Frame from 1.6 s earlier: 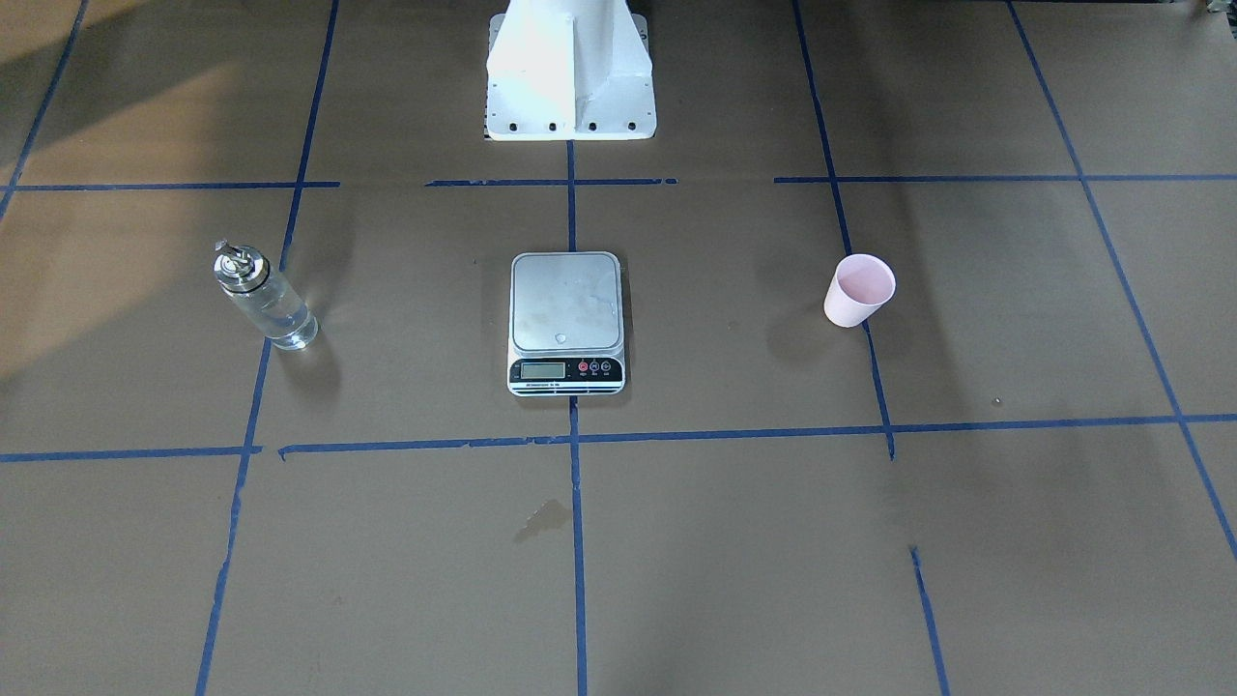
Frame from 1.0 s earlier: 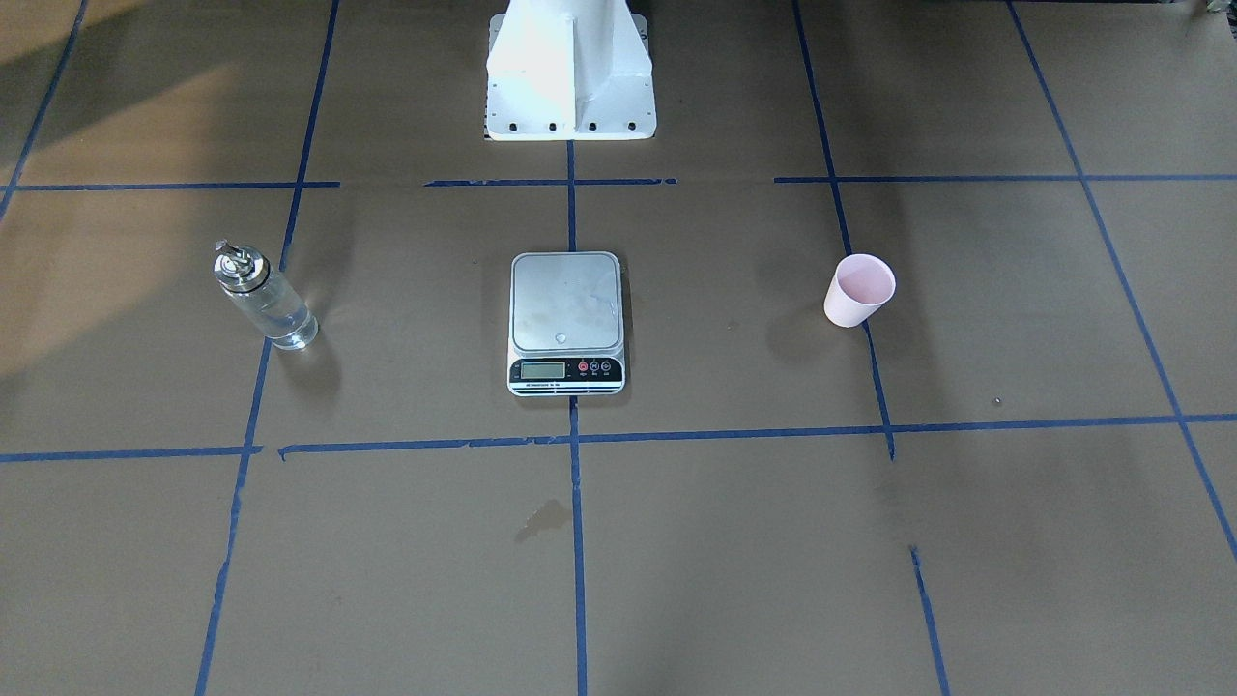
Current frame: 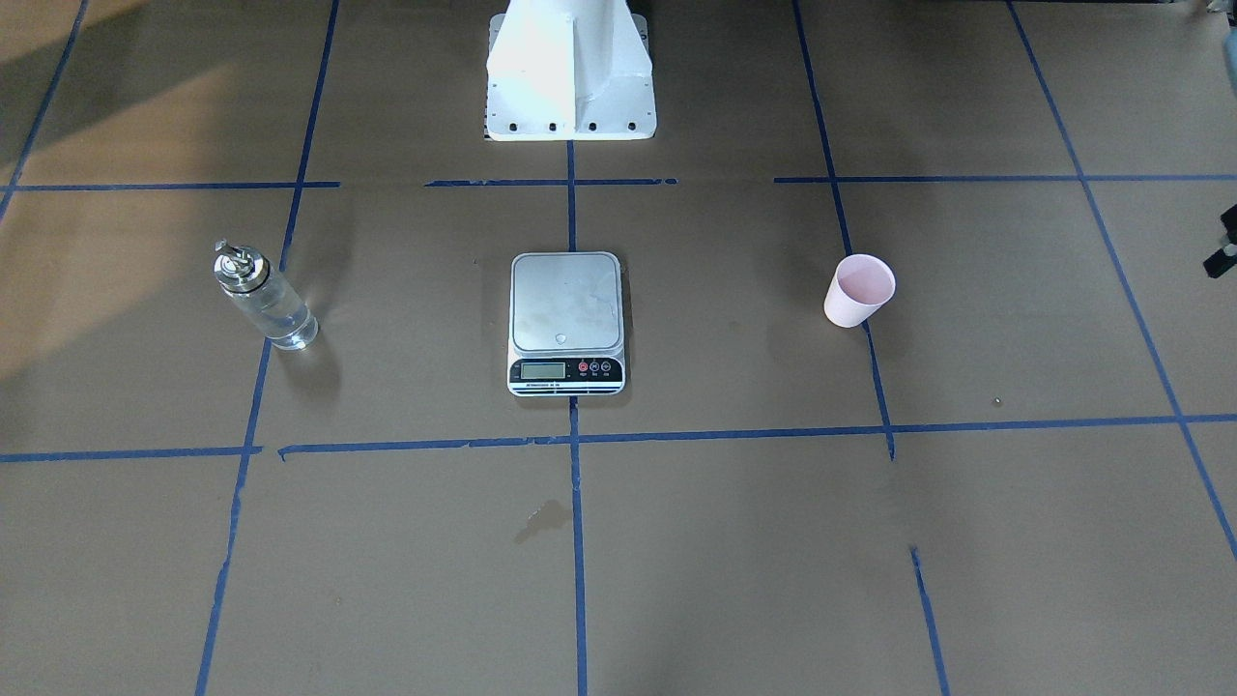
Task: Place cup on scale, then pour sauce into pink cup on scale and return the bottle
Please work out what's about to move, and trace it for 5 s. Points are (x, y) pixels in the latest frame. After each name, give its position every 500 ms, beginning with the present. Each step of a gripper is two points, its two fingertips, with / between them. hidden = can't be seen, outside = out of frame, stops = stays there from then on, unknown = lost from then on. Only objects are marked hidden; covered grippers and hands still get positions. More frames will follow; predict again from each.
pink cup: (858, 290) (858, 290) (858, 290) (858, 290) (858, 290) (841, 288) (740, 272) (639, 257) (591, 257) (578, 267) (565, 276)
robot's left gripper: outside/(1206, 274) (1105, 282)/(1035, 271) (962, 278)/(901, 287) (926, 275)/(868, 286) (904, 273)/(854, 282) (880, 278)/(873, 279) (865, 267)/(863, 267) (681, 243)/(679, 243) (592, 242)/(590, 243) (580, 256)/(578, 257) (595, 254)/(571, 264)

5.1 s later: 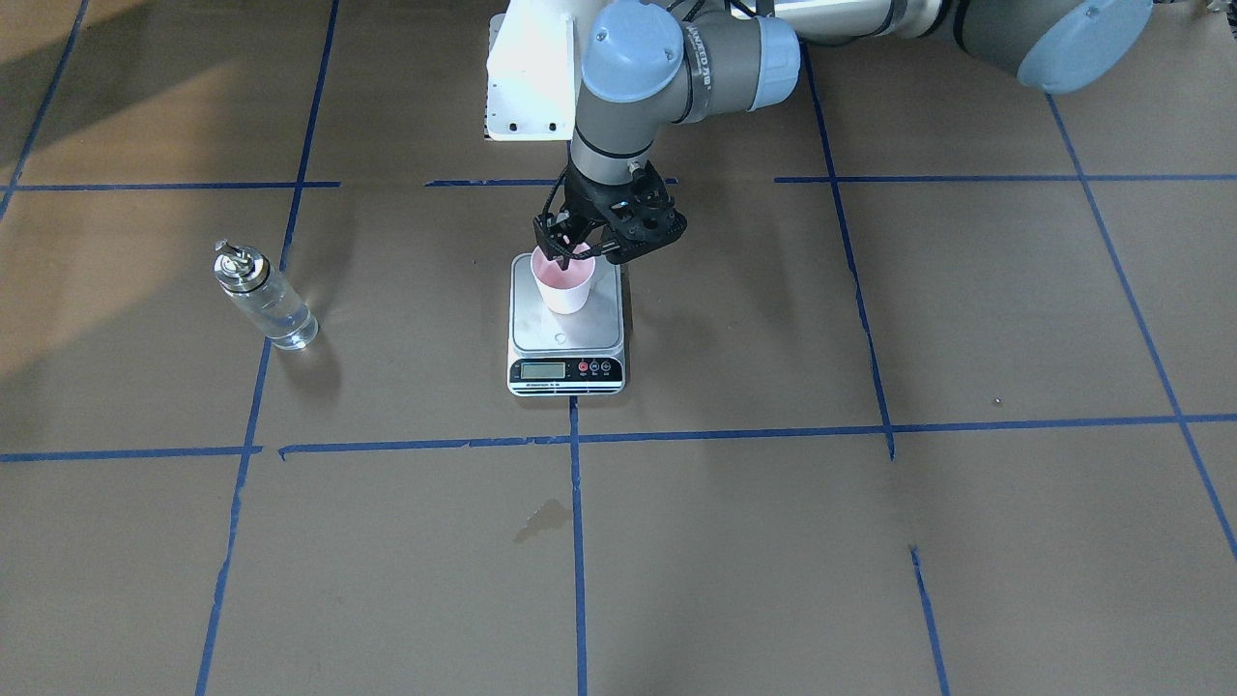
clear glass bottle with metal spout: (267, 298) (267, 298) (267, 298) (267, 298) (267, 298) (267, 298) (267, 298) (267, 298) (267, 302) (278, 305) (301, 305)
robot's left gripper: (601, 248)/(565, 262) (647, 212)/(575, 228) (731, 229)/(650, 242) (916, 248)/(823, 258) (1173, 278)/(1061, 281) (1224, 284)/(1109, 282) (1225, 285)/(1111, 284) (1226, 285)/(1111, 283) (1233, 283)/(1117, 283) stops
robot's right gripper: outside outside (28, 160)/outside (206, 146)/(130, 145) (279, 183)/(205, 178) (309, 249)/(235, 252) (313, 277)/(239, 282) (306, 306)/(230, 309) (305, 321)/(230, 323) (304, 331)/(250, 334) (309, 335)/(249, 342)

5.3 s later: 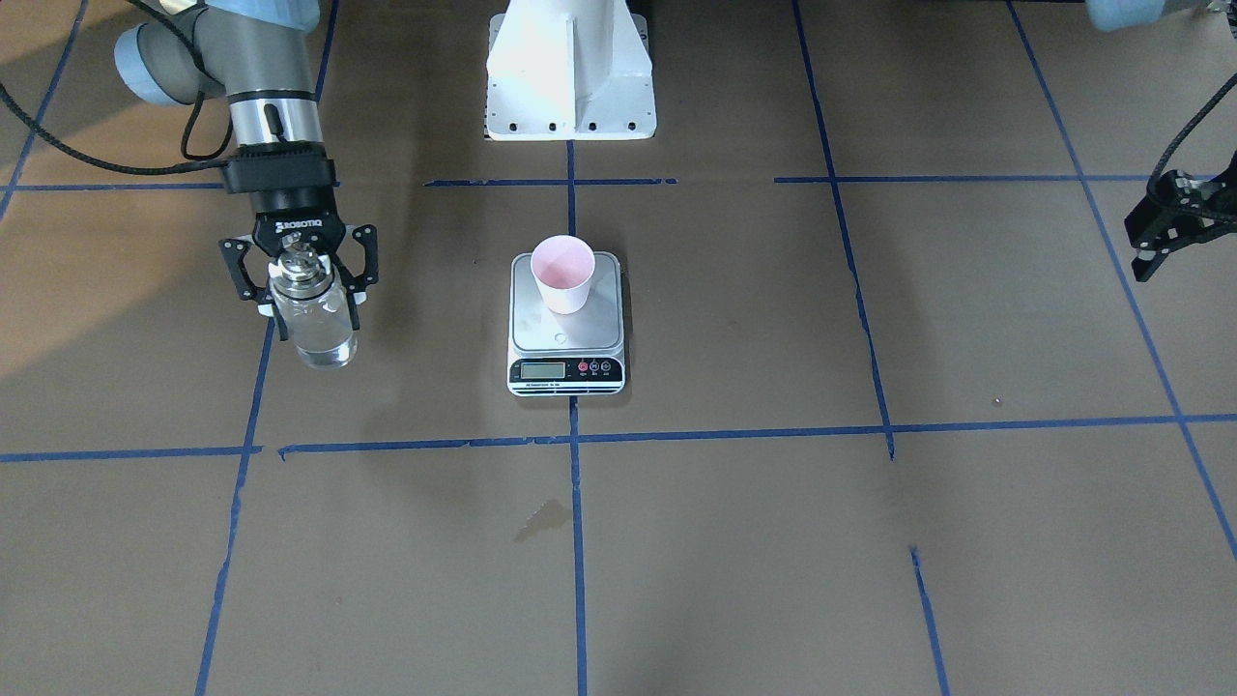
clear glass bottle with metal spout: (313, 305) (356, 288) (377, 287) (395, 287) (413, 288) (417, 281) (415, 273) (413, 272) (410, 271) (424, 273) (437, 269)
robot's left gripper: outside/(1143, 275) outside outside outside stops
robot's right gripper: (351, 332)/(288, 341) (393, 320)/(328, 330) (391, 319)/(336, 317) (413, 320)/(373, 309) (415, 321)/(395, 304) (402, 312)/(405, 291) (398, 305)/(410, 283) (399, 301)/(407, 277) (399, 305)/(395, 281) (424, 310)/(405, 292) (454, 300)/(413, 290)

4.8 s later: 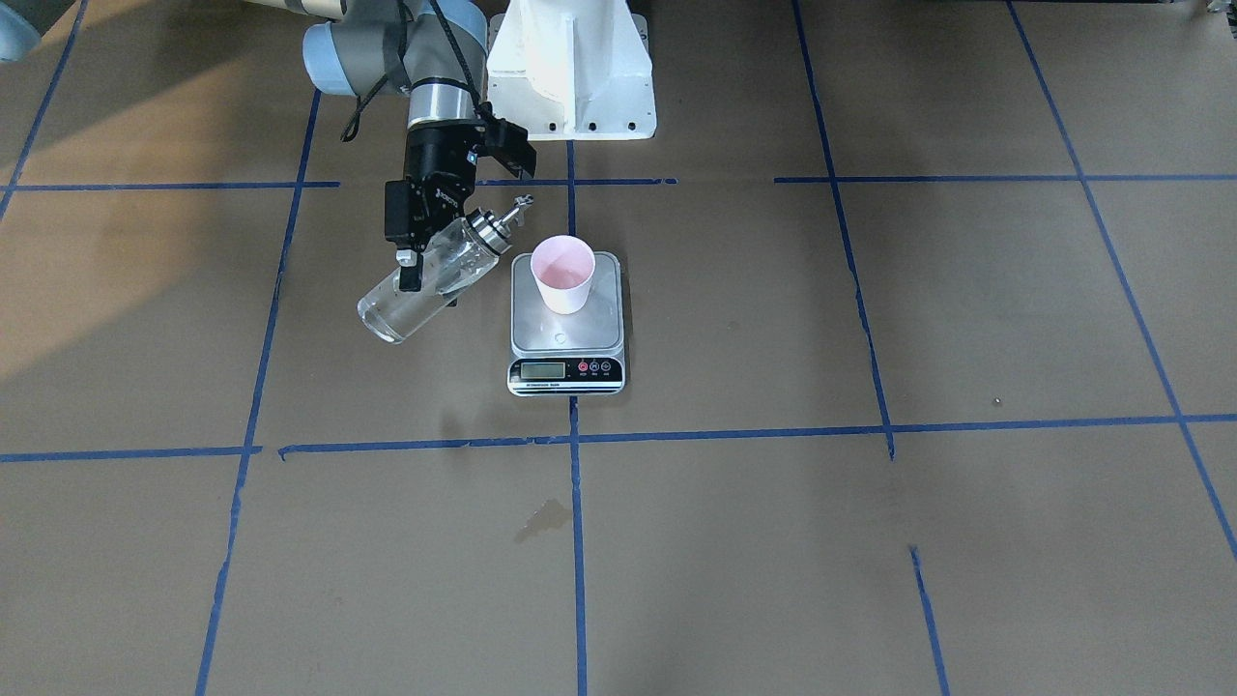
clear glass bottle with metal spout: (437, 275) (438, 259) (415, 255) (336, 282) (257, 308) (236, 315) stops
robot's right gripper: (443, 308)/(410, 295) (474, 280)/(418, 280) (452, 288)/(393, 291) (333, 322)/(275, 320) (275, 341)/(221, 337) (263, 342)/(211, 338) (269, 341)/(219, 337) (262, 343)/(212, 338) (271, 337)/(202, 331) (287, 317)/(217, 313) (285, 252)/(216, 244)

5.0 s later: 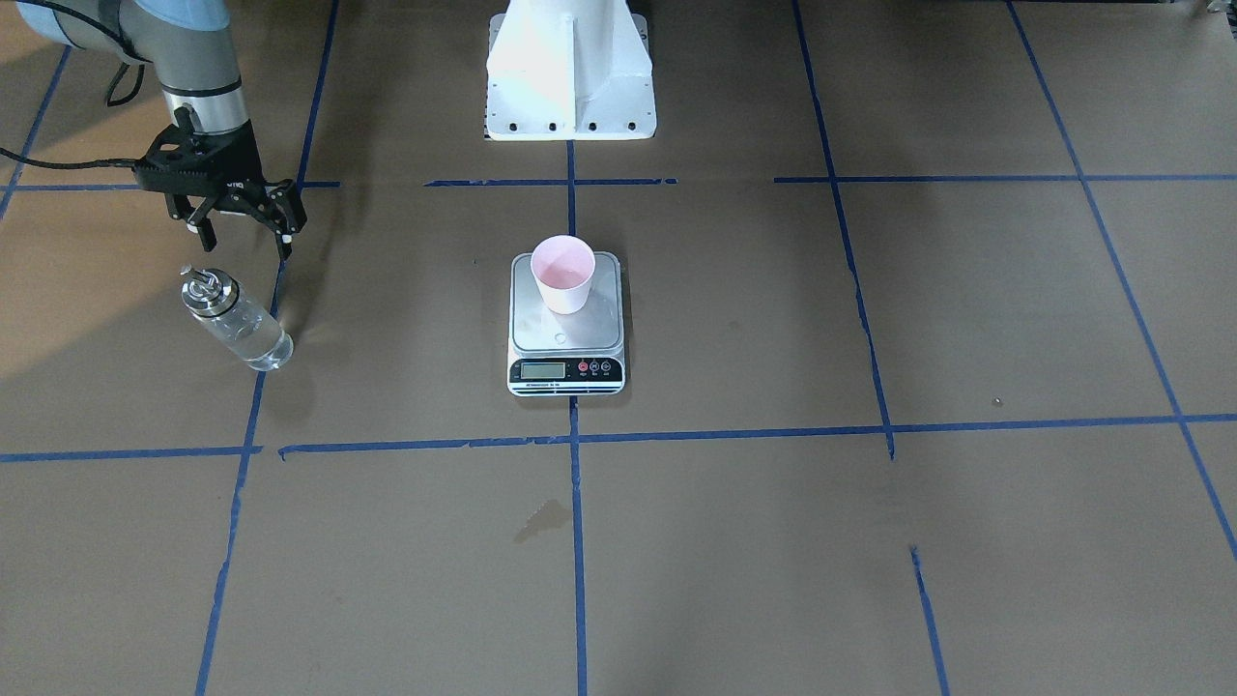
robot's right gripper: (285, 257)/(215, 249) (281, 190)/(212, 176) (182, 173)/(112, 166) (18, 215)/outside outside outside outside outside outside outside outside

